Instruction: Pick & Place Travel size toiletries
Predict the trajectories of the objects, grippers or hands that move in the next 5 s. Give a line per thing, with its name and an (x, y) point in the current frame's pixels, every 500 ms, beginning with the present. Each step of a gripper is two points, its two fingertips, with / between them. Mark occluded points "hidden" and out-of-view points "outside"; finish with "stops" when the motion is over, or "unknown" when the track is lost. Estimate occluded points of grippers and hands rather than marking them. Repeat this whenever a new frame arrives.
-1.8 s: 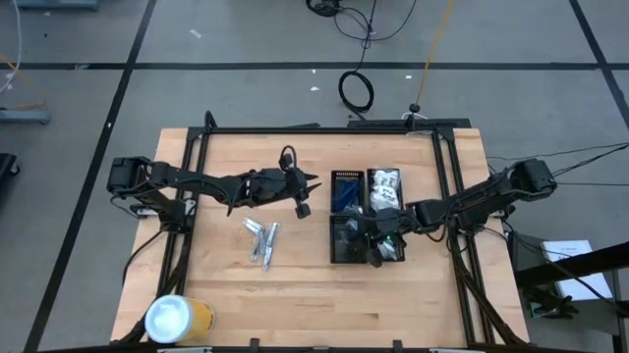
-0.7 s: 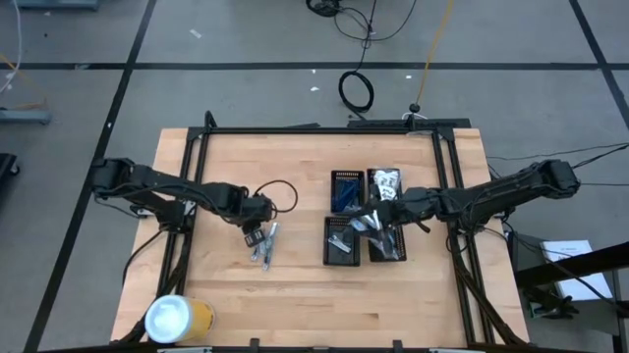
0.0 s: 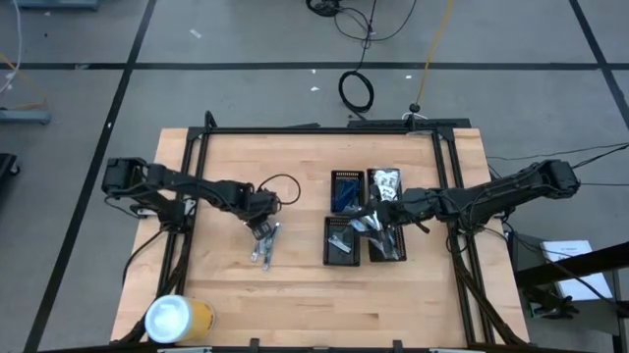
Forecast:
small toothpaste tube: hidden (255, 225) (255, 224) hidden hidden (313, 200) (316, 201) (316, 201) (317, 200) (324, 202) (337, 223)
robot's left gripper: (258, 214)/(261, 219) (259, 208)/(263, 214) (257, 205)/(263, 215) (262, 212)/(263, 215) (286, 203)/(286, 204) (324, 201)/(324, 203) (323, 201)/(323, 202) (323, 201)/(323, 202) (324, 200)/(324, 201) (330, 203)/(329, 207) (320, 193)/(321, 201)
robot's right gripper: (351, 233)/(349, 219) (351, 233)/(349, 219) (352, 234)/(349, 220) (352, 234)/(350, 220) (351, 230)/(350, 216) (337, 206)/(339, 191) (324, 207)/(324, 190) (324, 203)/(324, 192) (324, 201)/(324, 193) (324, 200)/(324, 197) (337, 226)/(336, 223)

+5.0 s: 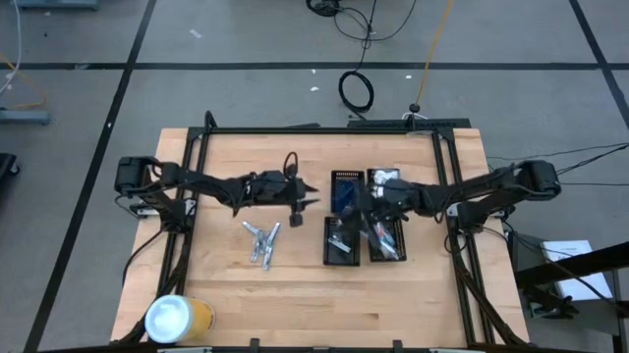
small toothpaste tube: (337, 223) (339, 235) (339, 241) stops
small toothpaste tube: (273, 234) (273, 234) (273, 234) hidden hidden (282, 225) (310, 202) (320, 197) (323, 198) (325, 203) (332, 215)
robot's left gripper: (320, 193)/(321, 201) (312, 174)/(315, 181) (302, 182)/(305, 189) (273, 229)/(277, 234) (271, 232)/(275, 238) (279, 227)/(280, 229) (314, 195)/(314, 196) (330, 198)/(330, 200) (331, 199)/(331, 200) (331, 200)/(331, 202) (329, 196)/(329, 210)
robot's right gripper: (337, 226)/(336, 223) (341, 248)/(340, 243) (340, 247)/(336, 232) (345, 237)/(340, 221) (346, 239)/(341, 222) (345, 236)/(341, 221) (340, 211)/(342, 196) (334, 203)/(336, 188) (326, 206)/(327, 192) (326, 203)/(327, 198) (326, 203)/(326, 200)

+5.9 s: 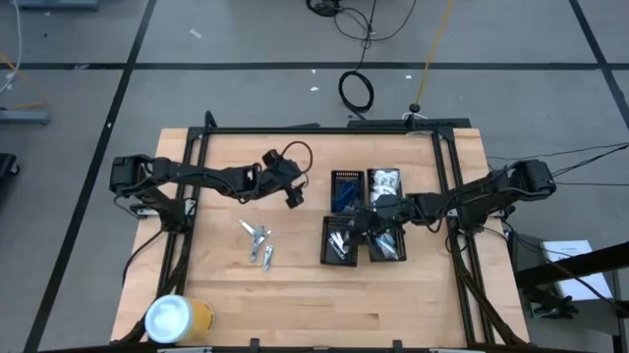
robot's left gripper: (295, 164)/(306, 182) (300, 159)/(311, 177) (300, 159)/(311, 177) (300, 159)/(311, 177) (300, 159)/(311, 177) (300, 159)/(311, 177) (280, 184)/(291, 202) (249, 223)/(265, 235) (244, 233)/(261, 243) (242, 237)/(259, 245) (257, 241)/(264, 245)
robot's right gripper: (342, 242)/(341, 240) (340, 240)/(340, 238) (337, 238)/(336, 235) (337, 240)/(336, 233) (337, 241)/(336, 232) (338, 247)/(335, 232) (338, 242)/(333, 226) (343, 235)/(338, 219) (343, 236)/(340, 221) (345, 245)/(340, 229) (345, 245)/(340, 229)

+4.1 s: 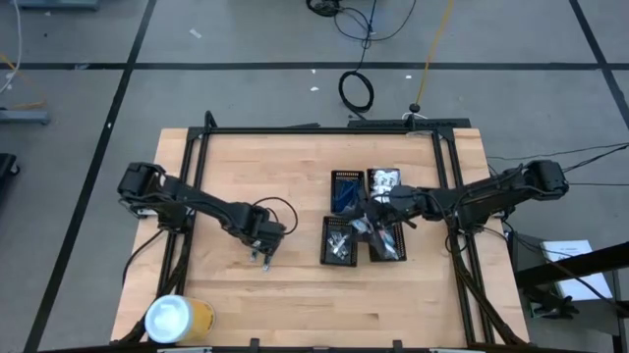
small toothpaste tube: (255, 248) (255, 248) (255, 248) (255, 248) (267, 246) (277, 245) (299, 242) (328, 240) (337, 243) (340, 246) (338, 249)
robot's left gripper: (242, 235)/(260, 245) (244, 238)/(259, 245) (257, 241)/(263, 244) (258, 241)/(263, 244) (262, 238)/(264, 240) (281, 232)/(283, 233) (302, 229)/(304, 231) (332, 240)/(332, 243) (341, 252)/(341, 255) (340, 242)/(341, 250) (303, 229)/(307, 238)

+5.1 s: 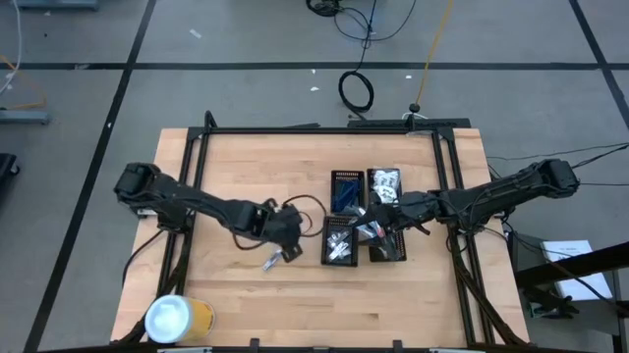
robot's left gripper: (295, 225)/(300, 234) (267, 228)/(275, 237) (272, 230)/(283, 242) (279, 231)/(288, 243) (277, 234)/(284, 243) (274, 241)/(276, 243) (289, 231)/(290, 232) (331, 227)/(332, 229) (336, 232)/(336, 234) (336, 236)/(336, 238) (334, 231)/(335, 248)
robot's right gripper: (355, 243)/(351, 227) (356, 243)/(351, 227) (355, 243)/(351, 227) (355, 243)/(351, 227) (355, 243)/(351, 227) (355, 243)/(351, 227) (353, 236)/(351, 220) (336, 232)/(335, 215) (331, 238)/(328, 222) (331, 235)/(330, 229) (330, 231)/(329, 229)

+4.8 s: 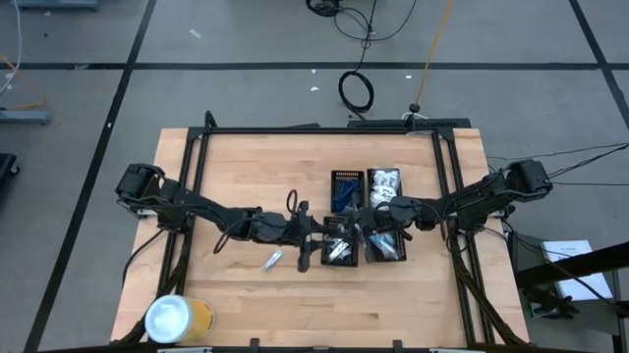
small toothpaste tube: (325, 235) (332, 237) (340, 239) stops
small toothpaste tube: hidden hidden hidden hidden hidden hidden hidden hidden hidden (288, 221) (308, 219)
robot's left gripper: (335, 235)/(335, 244) (331, 224)/(333, 247) (308, 202)/(319, 220) (280, 220)/(290, 236) (247, 220)/(256, 238) (238, 209)/(236, 229) (249, 219)/(247, 239) (247, 228)/(246, 242) (266, 235)/(266, 237) (296, 221)/(296, 223) (321, 220)/(321, 223)
robot's right gripper: (330, 234)/(330, 231) (336, 239)/(336, 236) (344, 250)/(342, 244) (343, 252)/(341, 239) (344, 252)/(341, 239) (344, 252)/(341, 239) (344, 252)/(341, 239) (344, 252)/(342, 240) (344, 252)/(342, 240) (342, 249)/(340, 235) (332, 231)/(332, 216)

